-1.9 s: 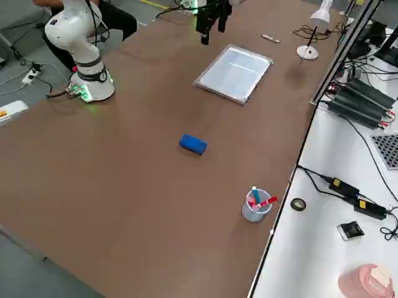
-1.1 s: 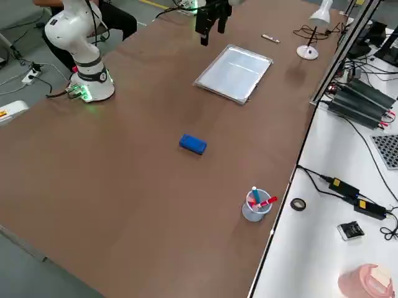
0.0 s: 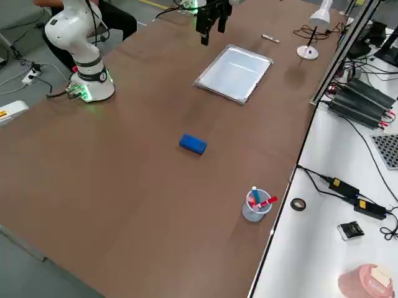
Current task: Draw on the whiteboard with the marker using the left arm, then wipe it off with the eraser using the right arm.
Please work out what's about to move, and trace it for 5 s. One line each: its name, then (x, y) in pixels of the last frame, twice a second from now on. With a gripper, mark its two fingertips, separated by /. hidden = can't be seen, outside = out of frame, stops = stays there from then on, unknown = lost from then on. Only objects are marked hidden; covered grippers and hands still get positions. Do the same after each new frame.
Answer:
white marker pen: (271, 39) (271, 39) (271, 39) (271, 39) (271, 38) (271, 37) (270, 33) (269, 30) (261, 33) (251, 37) (244, 42)
robot's left gripper: (281, 1)/outside (275, 20)/(279, 15) (271, 33)/(274, 29) (268, 37)/(271, 33) (267, 38)/(269, 36) (268, 38)/(269, 37) (269, 37)/(270, 36) (267, 29)/(267, 29) (258, 32)/(257, 31) (250, 36)/(248, 35) (247, 39)/(244, 38)

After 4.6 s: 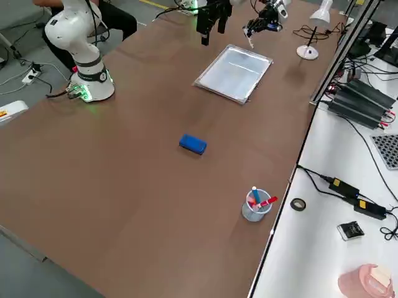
white marker pen: (249, 38) (243, 43) (237, 48) (232, 52) (230, 56) (228, 60) (228, 62) (230, 62) (231, 62) stops
robot's left gripper: (249, 36)/(247, 35) (246, 40)/(243, 39) (240, 49)/(237, 48) (233, 55)/(230, 54) (231, 59)/(229, 58) (231, 61)/(228, 60) (231, 62)/(228, 61) (233, 62)/(230, 61) (234, 62)/(232, 61) stops
robot's right gripper: (205, 44)/(220, 33) (205, 45)/(220, 34) (204, 46)/(219, 36) (203, 47)/(218, 37) (203, 47)/(218, 37) (203, 47)/(218, 37) (203, 47)/(218, 37) (203, 47)/(218, 37) (203, 47)/(218, 37) (204, 47)/(218, 37) (205, 51)/(219, 41)

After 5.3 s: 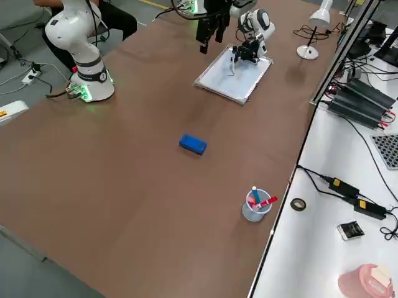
white marker pen: (234, 60) (234, 58) (236, 56) (243, 52) (250, 47) (257, 42) (266, 32) (273, 24) (272, 29) (270, 33) (269, 35)
robot's left gripper: (236, 61)/(233, 60) (235, 59)/(233, 58) (237, 58)/(235, 57) (240, 59)/(238, 57) (249, 54)/(246, 53) (260, 40)/(258, 39) (268, 27)/(267, 26) (271, 23)/(272, 22) (273, 27)/(274, 26) (267, 34)/(268, 33) (265, 35)/(266, 34)
robot's right gripper: (204, 52)/(218, 42) (203, 53)/(217, 43) (203, 56)/(214, 45) (202, 58)/(212, 46) (202, 58)/(212, 46) (203, 80)/(209, 65) (208, 107)/(212, 92) (204, 131)/(206, 116) (201, 144)/(204, 129) (197, 151)/(202, 136) (197, 151)/(203, 136)

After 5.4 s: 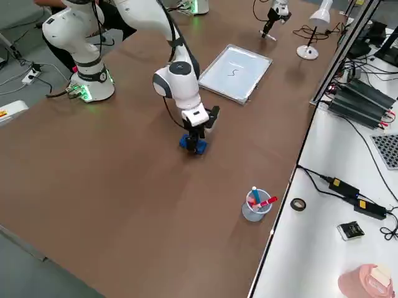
blue eraser: (193, 144) (193, 144) (193, 144) (193, 144) (193, 144) (193, 144) (193, 144) (193, 144) (193, 144) (197, 138) (206, 122)
robot's left gripper: (263, 37)/(265, 34) (263, 37)/(266, 34) (264, 37)/(268, 32) (265, 37)/(269, 32) (265, 37)/(269, 32) (270, 35)/(274, 30) (286, 17)/(290, 12) outside outside outside outside
robot's right gripper: (196, 153)/(202, 138) (197, 153)/(203, 138) (196, 152)/(202, 138) (193, 152)/(199, 137) (193, 152)/(199, 137) (193, 152)/(199, 137) (192, 153)/(199, 138) (193, 153)/(199, 140) (196, 150)/(200, 142) (199, 144)/(203, 136) (205, 135)/(209, 127)

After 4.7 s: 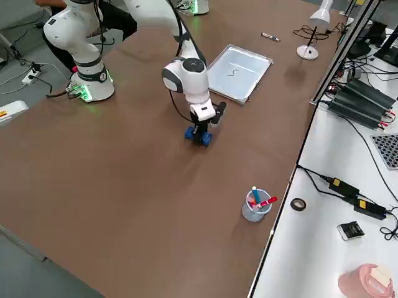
blue eraser: (198, 136) (211, 113) (224, 90) (229, 81) (231, 76) (233, 70) (232, 73) (231, 76) (232, 70) (233, 65) (234, 66)
robot's right gripper: (201, 141)/(206, 133) (211, 125)/(216, 117) (227, 96)/(232, 89) (232, 76)/(237, 70) (233, 72)/(238, 66) (235, 75)/(239, 69) (233, 82)/(237, 76) (233, 82)/(237, 76) (234, 75)/(238, 70) (234, 69)/(239, 63) (234, 68)/(239, 63)

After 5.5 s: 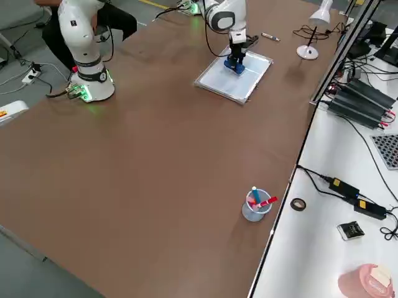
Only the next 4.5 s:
blue eraser: (234, 66) (236, 69) (238, 71) (234, 74) (231, 76) (231, 73) (232, 69) (234, 67) (236, 68) (238, 69)
robot's right gripper: (235, 71)/(241, 66) (238, 68)/(243, 63) (238, 76)/(244, 71) (233, 80)/(238, 75) (231, 82)/(236, 77) (233, 78)/(238, 73) (234, 73)/(239, 68) (234, 69)/(239, 64) (234, 67)/(240, 62) (240, 73)/(245, 68)

